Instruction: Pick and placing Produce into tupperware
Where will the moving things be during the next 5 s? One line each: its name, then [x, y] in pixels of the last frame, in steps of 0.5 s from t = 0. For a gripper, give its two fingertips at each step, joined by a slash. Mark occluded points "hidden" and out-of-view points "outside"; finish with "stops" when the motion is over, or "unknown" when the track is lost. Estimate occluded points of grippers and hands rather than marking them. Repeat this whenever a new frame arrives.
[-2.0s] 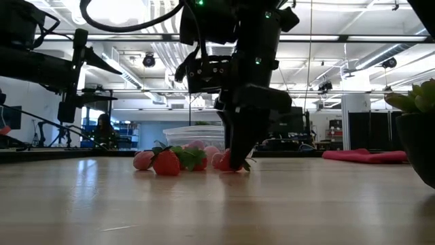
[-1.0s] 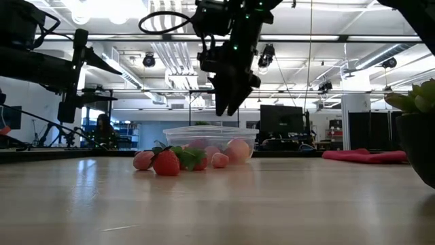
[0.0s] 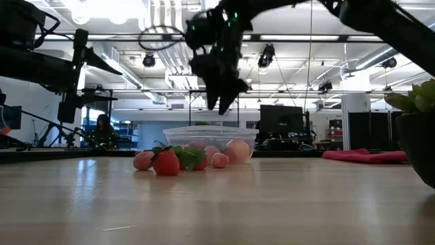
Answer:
leafy red strawberry: [194, 160] [194, 160] [194, 160] [192, 160] [184, 160] stops
robot's right gripper: [210, 109]/[220, 114] [220, 121]/[229, 123] [226, 155]/[235, 148] [214, 157]/[225, 151] [206, 164]/[221, 160] [204, 159]/[220, 159] [216, 159]/[233, 159] [205, 158]/[222, 158] [206, 161]/[222, 160] [207, 165]/[224, 164] [210, 167]/[226, 166]

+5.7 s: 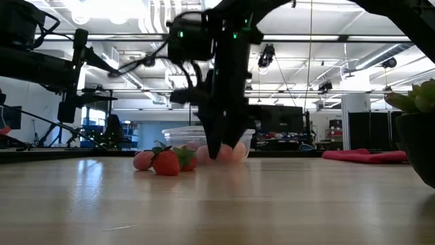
small pink berry: [224, 152] [209, 119] hidden hidden hidden hidden hidden hidden hidden hidden hidden
large red strawberry: [167, 163] [167, 163] [167, 163] [167, 163] [167, 163] [167, 163] [167, 163] [169, 163] [175, 162] [179, 162] [182, 163]
robot's right gripper: [215, 159]/[224, 159] [188, 100]/[197, 103] [190, 106]/[209, 110] [201, 105]/[211, 110] [194, 107]/[199, 113] [162, 93]/[189, 111] [151, 141]/[186, 153] [156, 141]/[187, 149] [156, 163]/[187, 169] [157, 162]/[185, 167] [167, 165]/[189, 168]

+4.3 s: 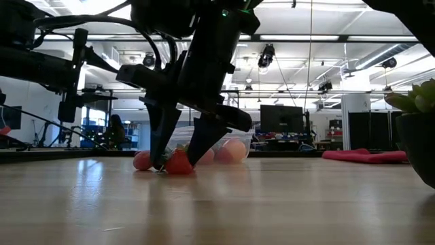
large red strawberry: [178, 162] [181, 163] [182, 163] [173, 157] [158, 116] [209, 108] hidden hidden hidden hidden hidden
robot's right gripper: [156, 162]/[185, 167] [160, 162]/[185, 166] [168, 165]/[188, 168] [161, 154]/[177, 157] [149, 113]/[164, 118] [200, 107]/[210, 108] [205, 115]/[219, 116] [194, 108]/[208, 112] [201, 140]/[208, 138] [189, 147]/[199, 145] [183, 164]/[192, 160]

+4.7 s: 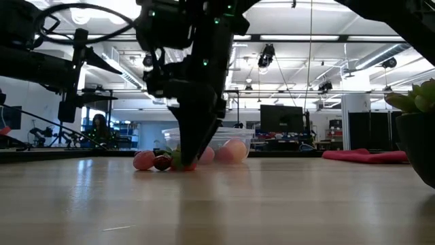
leafy red strawberry: [184, 160] [186, 160] [190, 161] [195, 131] [203, 96] [213, 116] [214, 132] [215, 146] [215, 146] hidden hidden
robot's right gripper: [187, 160]/[195, 157] [182, 164]/[191, 160] [185, 163]/[191, 159] [191, 150]/[196, 150] [205, 97]/[213, 99] [203, 108]/[215, 111] [189, 102]/[190, 105] [192, 128]/[185, 123] [190, 131]/[178, 127] [185, 151]/[177, 144] [188, 158]/[179, 153]

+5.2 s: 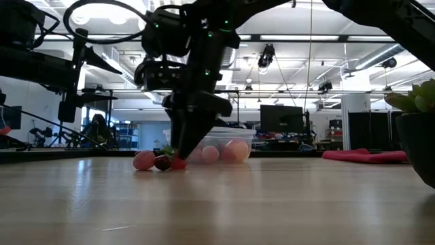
green-topped red strawberry: [175, 159] [175, 159] [175, 159] [171, 147] [176, 126] [222, 104] hidden hidden hidden hidden hidden
robot's right gripper: [182, 158]/[174, 152] [181, 165]/[175, 159] [177, 165]/[175, 160] [176, 164]/[176, 161] [172, 125]/[175, 122] [223, 114]/[231, 113] [200, 118]/[213, 119] [165, 108]/[181, 115] [156, 140]/[173, 142] [149, 157]/[167, 157] [157, 169]/[175, 166]

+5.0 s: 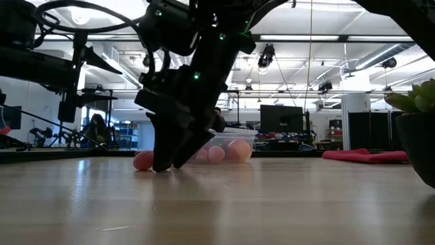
small pink berry: [202, 156] [202, 156] [202, 156] [202, 156] [202, 156] [202, 156] [202, 156] [202, 156] [202, 156] [206, 156] [211, 156]
dark purple grape: hidden hidden [165, 162] [160, 127] [211, 112] [208, 132] [206, 144] [206, 144] [206, 144] [209, 144] [212, 144]
robot's right gripper: [157, 169]/[175, 166] [156, 167]/[170, 166] [159, 166]/[168, 165] [153, 135]/[162, 135] [205, 115]/[213, 115] [203, 124]/[218, 127] [175, 114]/[188, 117] [166, 128]/[175, 127] [161, 135]/[173, 134] [168, 147]/[182, 146] [165, 151]/[181, 153]

